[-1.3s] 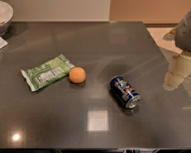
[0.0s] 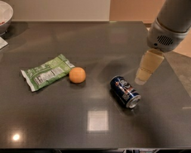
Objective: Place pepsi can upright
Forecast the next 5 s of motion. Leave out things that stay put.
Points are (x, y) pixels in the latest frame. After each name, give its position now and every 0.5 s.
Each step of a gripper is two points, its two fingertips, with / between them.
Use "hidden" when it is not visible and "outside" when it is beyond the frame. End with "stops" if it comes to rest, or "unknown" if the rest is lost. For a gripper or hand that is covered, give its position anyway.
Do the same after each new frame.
blue pepsi can: (125, 92) (125, 92) (125, 92) (125, 92) (125, 92) (125, 92) (125, 92) (124, 87) (122, 77) (121, 66) (119, 60)
robot gripper: (139, 82)/(149, 37) (123, 82)/(142, 45) (112, 85)/(142, 56) (106, 89)/(143, 67) (104, 92)/(141, 74) (104, 93)/(138, 78) (112, 94)/(130, 85) (113, 89)/(129, 81) (111, 79)/(125, 71) (112, 69)/(122, 61) (111, 63)/(119, 55)

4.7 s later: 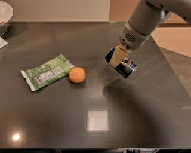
blue pepsi can: (121, 63) (119, 59) (117, 56) (116, 55) (115, 53) (117, 54) (118, 54) (120, 56) (121, 58) (123, 59) (123, 59)
robot gripper: (112, 66)/(121, 58) (111, 62)/(118, 53) (110, 59)/(115, 48) (110, 57)/(115, 47) (110, 55)/(115, 45) (111, 56)/(117, 46) (113, 57)/(119, 47) (115, 58)/(120, 49) (115, 59)/(121, 50) (118, 60)/(124, 51) (118, 60)/(125, 52)

